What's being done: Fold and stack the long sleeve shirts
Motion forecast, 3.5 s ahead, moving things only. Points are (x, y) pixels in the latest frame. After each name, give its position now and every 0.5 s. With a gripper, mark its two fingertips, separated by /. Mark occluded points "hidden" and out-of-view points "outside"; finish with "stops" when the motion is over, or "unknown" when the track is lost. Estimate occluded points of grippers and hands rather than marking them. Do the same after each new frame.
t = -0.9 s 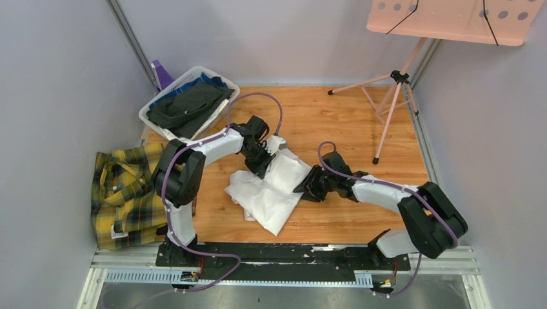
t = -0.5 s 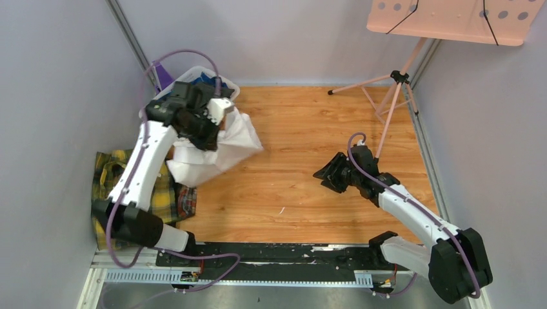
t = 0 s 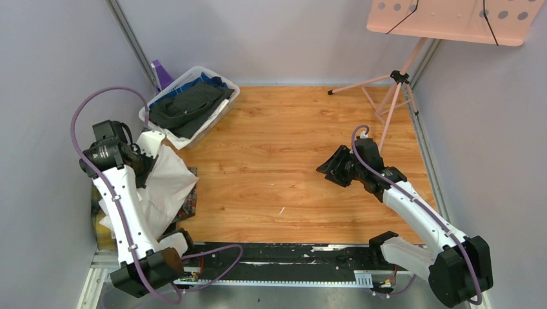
white long sleeve shirt: (152, 193) (140, 200) (138, 204) stops
robot's left gripper: (143, 183)/(143, 183) (107, 188)/(134, 193) (127, 165)/(155, 172) (171, 163)/(192, 168) (195, 156)/(211, 161) (194, 144)/(213, 149) (194, 146)/(215, 151) (186, 144)/(208, 146)
robot's right gripper: (317, 170)/(325, 176) (312, 166)/(330, 177) (323, 150)/(345, 162) (363, 147)/(389, 159) (367, 156)/(391, 168) (374, 146)/(397, 160) (368, 148)/(392, 158) (367, 149)/(391, 157)

